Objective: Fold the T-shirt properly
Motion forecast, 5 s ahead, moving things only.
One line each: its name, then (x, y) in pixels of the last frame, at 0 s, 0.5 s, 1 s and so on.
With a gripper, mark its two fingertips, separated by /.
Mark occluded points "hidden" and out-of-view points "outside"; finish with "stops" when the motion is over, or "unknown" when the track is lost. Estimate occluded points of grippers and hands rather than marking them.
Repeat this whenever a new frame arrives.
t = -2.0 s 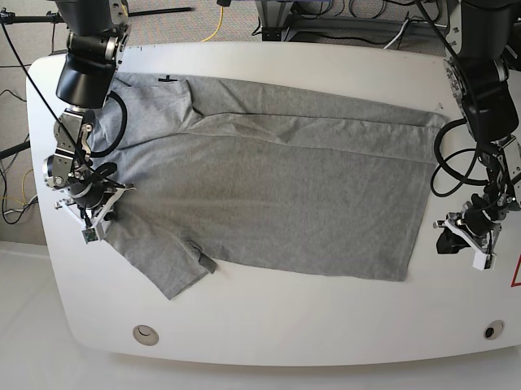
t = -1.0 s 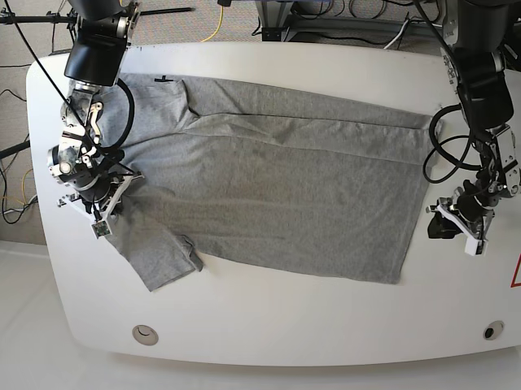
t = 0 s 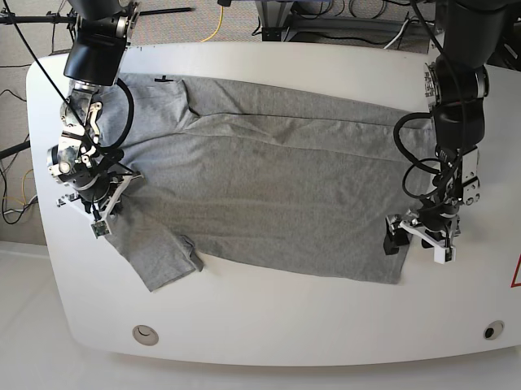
grey T-shirt: (256, 177) (256, 177) (256, 177) (256, 177) (256, 177) (257, 177) (261, 175) (264, 175) (267, 173) (270, 168) (271, 161)
robot's left gripper: (425, 250)/(392, 255) (421, 251)/(388, 255) (402, 253)/(368, 254) (399, 252)/(365, 252) (380, 248)/(368, 247) (375, 245)/(374, 245) (387, 243)/(386, 243) (391, 248)/(390, 248) (400, 255)/(398, 254) (410, 245)/(409, 245) (428, 231)/(427, 230)
robot's right gripper: (116, 211)/(114, 212) (115, 210)/(114, 211) (115, 211)/(114, 211) (115, 211)/(114, 211) (115, 211)/(114, 211) (115, 211)/(113, 211) (115, 211)/(114, 211) (122, 215)/(121, 215) (127, 219)/(125, 219) (125, 204)/(124, 205) (106, 190)/(105, 190)

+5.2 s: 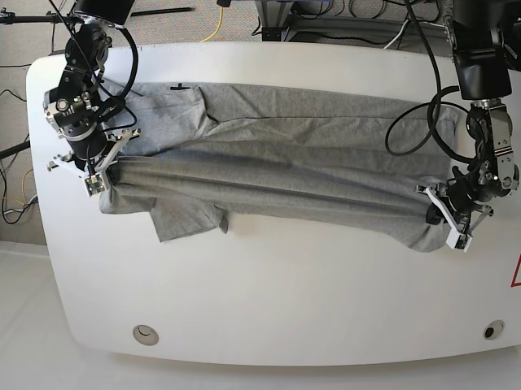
grey T-shirt: (272, 158) (272, 145) (269, 137) (265, 131) (263, 128) stops
robot's left gripper: (434, 224)/(433, 223) (440, 199)/(439, 199) (456, 177)/(455, 177) (457, 167)/(456, 167) (453, 156)/(452, 156) (483, 162)/(477, 160) (497, 178)/(474, 173) (484, 202)/(458, 194) (444, 182)/(418, 174) (437, 160)/(411, 152) (445, 157)/(419, 149)
robot's right gripper: (107, 182)/(106, 183) (99, 162)/(98, 163) (98, 140)/(97, 141) (106, 123)/(105, 123) (108, 117)/(107, 118) (111, 117)/(101, 119) (113, 125)/(88, 130) (107, 147)/(80, 153) (120, 179)/(94, 186) (129, 194)/(106, 201) (136, 183)/(114, 190)

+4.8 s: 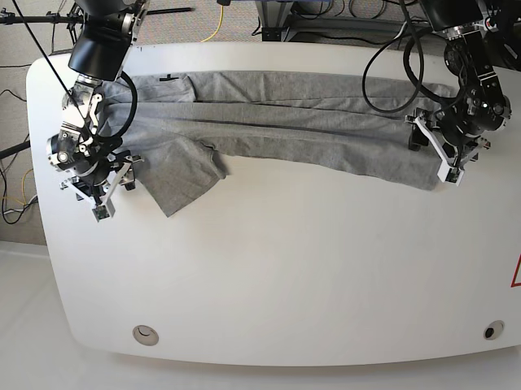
robot's right gripper: (132, 188)/(109, 195) (140, 179)/(118, 185) (151, 180)/(129, 187) (151, 204)/(128, 210) (156, 198)/(133, 204) (170, 191)/(147, 197) (174, 184)/(152, 190) (166, 186)/(163, 186) (145, 181)/(142, 181) (129, 169)/(126, 170) (130, 132)/(127, 133)

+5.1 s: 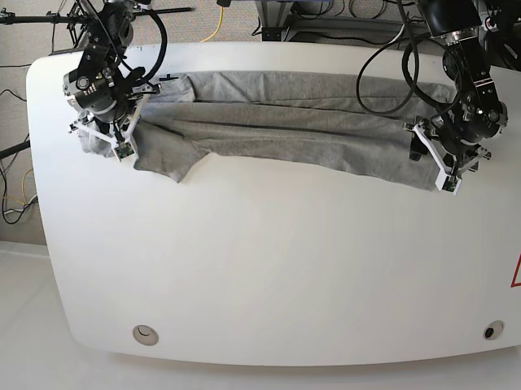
grey T-shirt: (263, 124) (263, 124) (262, 124) (262, 124) (262, 124) (261, 124) (262, 124) (262, 123) (262, 123) (260, 119) (257, 115)
robot's left gripper: (441, 169)/(414, 161) (438, 161)/(412, 154) (436, 159)/(411, 152) (437, 159)/(412, 151) (437, 159)/(411, 152) (434, 164)/(408, 156) stops
robot's right gripper: (129, 126)/(126, 127) (98, 107)/(95, 108) (104, 131)/(83, 135) (127, 161)/(93, 166) (123, 163)/(91, 168) (120, 163)/(88, 168) (110, 156)/(106, 156) (112, 157)/(111, 157) (96, 148)/(95, 148) (100, 110)/(99, 110) (85, 94)/(84, 94)

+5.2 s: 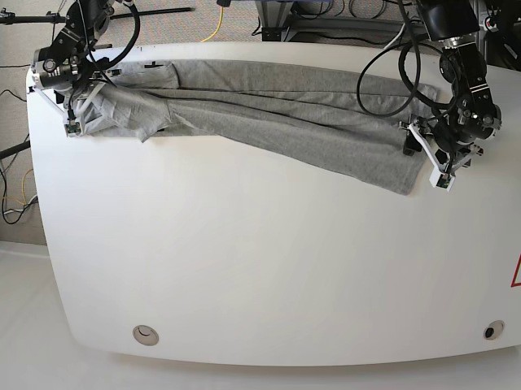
grey T-shirt: (256, 113) (256, 113) (256, 113) (256, 113) (256, 113) (255, 125) (257, 135) (266, 142) (273, 145) (275, 147) (280, 149)
robot's left gripper: (434, 163)/(409, 155) (434, 163)/(409, 155) (436, 182)/(409, 173) (395, 158)/(394, 157) (383, 141)/(382, 141) (380, 150)/(379, 150) (387, 159)/(386, 159) (395, 161)/(394, 161) (400, 166)/(399, 166) (404, 166)/(404, 166) (417, 164)/(416, 164)
robot's right gripper: (83, 94)/(82, 94) (104, 94)/(75, 98) (96, 106)/(78, 108) (108, 114)/(108, 114) (119, 103)/(119, 103) (122, 116)/(122, 116) (125, 129)/(125, 129) (139, 140)/(139, 140) (156, 151)/(156, 151) (142, 158)/(142, 158) (137, 160)/(137, 160)

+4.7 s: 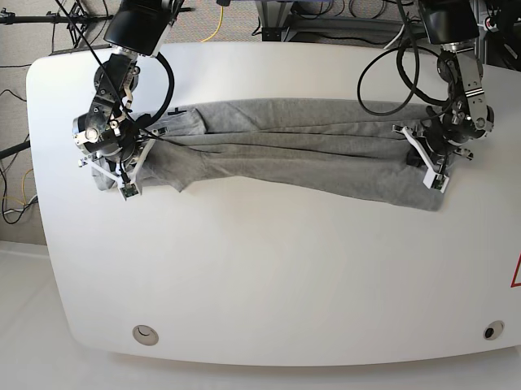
robot's left gripper: (413, 165)/(413, 165) (417, 165)/(417, 165) (430, 197)/(429, 196) (477, 180)/(476, 180) outside (518, 33)/(518, 33) (447, 8)/(446, 8) (428, 8)/(427, 8) (454, 41)/(453, 41) (494, 106)/(493, 106) (478, 146)/(477, 146)
robot's right gripper: (138, 161)/(137, 161) (134, 161)/(133, 161) (116, 183)/(116, 183) (48, 156)/(48, 156) outside outside outside outside (8, 38)/(8, 38) (13, 67)/(13, 67) (20, 86)/(20, 86)

